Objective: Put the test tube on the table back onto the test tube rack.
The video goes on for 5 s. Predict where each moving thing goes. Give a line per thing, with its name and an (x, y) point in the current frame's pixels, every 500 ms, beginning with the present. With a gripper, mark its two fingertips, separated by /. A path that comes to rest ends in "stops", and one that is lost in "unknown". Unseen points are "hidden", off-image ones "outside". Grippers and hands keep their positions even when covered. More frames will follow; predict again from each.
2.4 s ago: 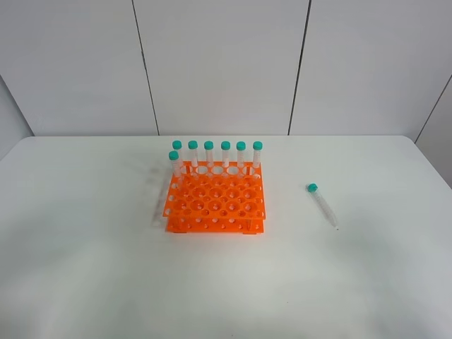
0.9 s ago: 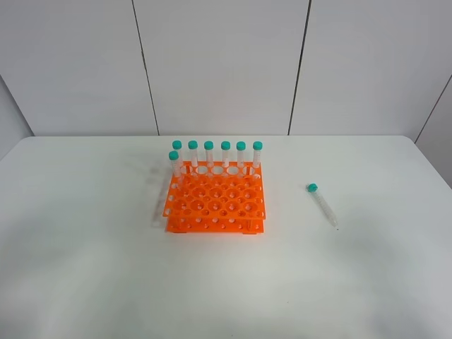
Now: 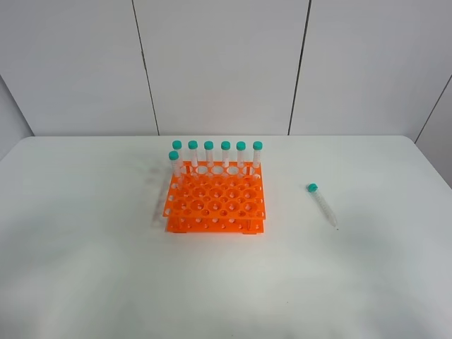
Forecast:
clear test tube with green cap: (323, 204) (323, 204) (323, 204) (323, 204) (323, 204) (323, 204) (323, 204) (323, 204) (323, 204) (323, 203) (323, 164)
right gripper: outside outside (370, 103)/(393, 100) (336, 164)/(358, 159) (323, 203)/(344, 198) (319, 214)/(340, 210) (319, 216)/(340, 212) (318, 219)/(339, 216) (322, 220)/(335, 218) (325, 220)/(334, 217) (324, 183)/(334, 181)

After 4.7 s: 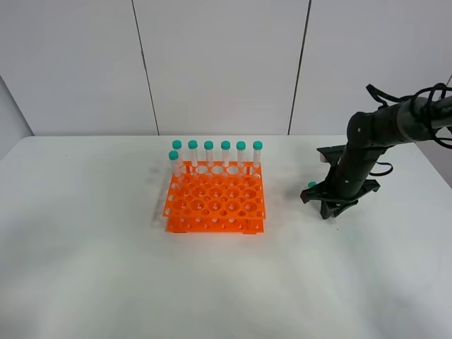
clear test tube with green cap: (323, 203) (313, 125) (286, 43) (198, 32) (212, 119) (227, 137) (234, 140) (234, 140) (234, 140) (233, 142) (232, 144)
right gripper: (325, 219)/(334, 216) (313, 146)/(323, 144) (284, 69)/(293, 66) (197, 68)/(211, 62) (208, 146)/(225, 138) (220, 166)/(238, 157) (226, 169)/(244, 160) (226, 169)/(244, 160) (226, 169)/(244, 160) (225, 171)/(243, 162) (225, 173)/(243, 164)

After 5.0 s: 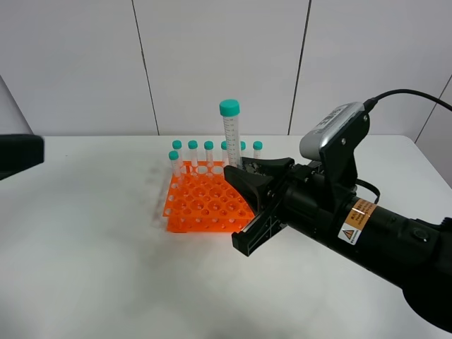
left gripper: (43, 149)/(0, 99) (164, 123)/(129, 73) (213, 132)/(175, 86) (263, 142)/(221, 99) (262, 136)/(231, 105) (250, 124)/(239, 112) (250, 124)/(239, 112) (250, 124)/(239, 112) (251, 122)/(239, 110) stops
right gripper: (225, 173)/(243, 164) (225, 173)/(243, 164) (225, 173)/(243, 164) (225, 173)/(243, 164) (225, 173)/(243, 164) (225, 174)/(242, 165) (219, 179)/(245, 161) (206, 189)/(250, 153) (205, 196)/(252, 157) (216, 218)/(262, 175) (251, 217)/(284, 213)

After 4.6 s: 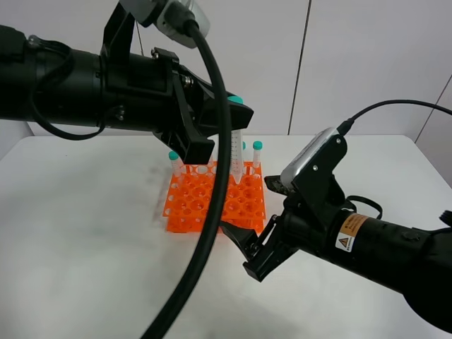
clear test tube with green cap: (236, 140) (236, 140) (236, 140) (236, 140) (237, 144) (238, 145) (237, 146) (237, 147) (237, 148) stops
left gripper: (251, 119)/(239, 107) (251, 119)/(239, 107) (251, 119)/(239, 107) (251, 119)/(240, 107) (254, 123)/(242, 111) (254, 124)/(242, 112) (254, 126)/(242, 114) (254, 126)/(242, 114) (254, 127)/(243, 115) (255, 129)/(243, 116) (255, 131)/(244, 118)
right gripper: (220, 225)/(266, 182) (262, 215)/(291, 223) (277, 213)/(297, 223) (301, 213)/(316, 215) (321, 200)/(333, 197) (337, 202)/(348, 198) (341, 187)/(350, 177) (329, 196)/(346, 182) (364, 193)/(374, 182) (380, 174)/(394, 161) (396, 156)/(413, 141)

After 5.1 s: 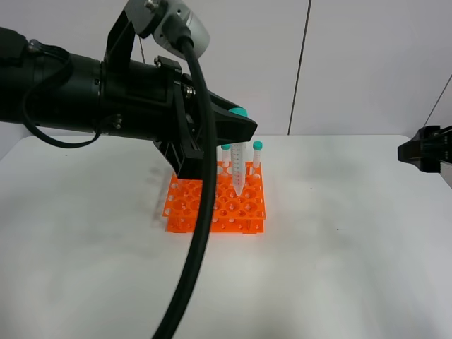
clear test tube with green cap: (238, 151) (238, 151) (238, 151) (238, 151) (237, 152) (226, 144) (215, 137) (194, 131) (169, 137) (174, 140) (199, 150)
left gripper: (255, 131)/(244, 119) (255, 131)/(244, 119) (255, 131)/(244, 119) (255, 131)/(244, 119) (254, 133)/(242, 120) (240, 126)/(230, 115) (227, 118)/(218, 111) (205, 114)/(197, 108) (179, 119)/(171, 115) (181, 118)/(174, 115) (206, 129)/(200, 125)

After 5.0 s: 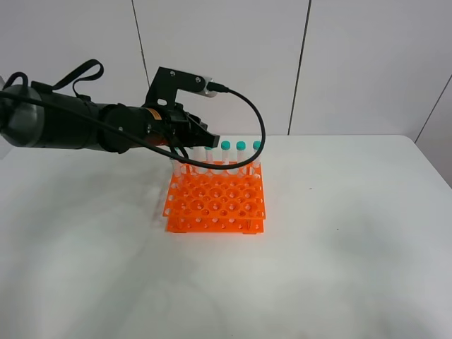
clear test tube with green cap: (199, 150) (198, 144) (191, 149) (189, 149) (190, 150) (191, 154) (192, 158) (192, 161) (192, 163) (191, 165) (192, 169)
left gripper: (206, 129)/(200, 125) (206, 122)/(199, 118) (198, 129)/(192, 125) (196, 130)/(189, 125) (196, 130)/(190, 126) (197, 134)/(191, 130) (199, 139)/(192, 134) (199, 141)/(192, 137) (198, 143)/(192, 139) (198, 145)/(191, 141) (198, 149)/(192, 146)

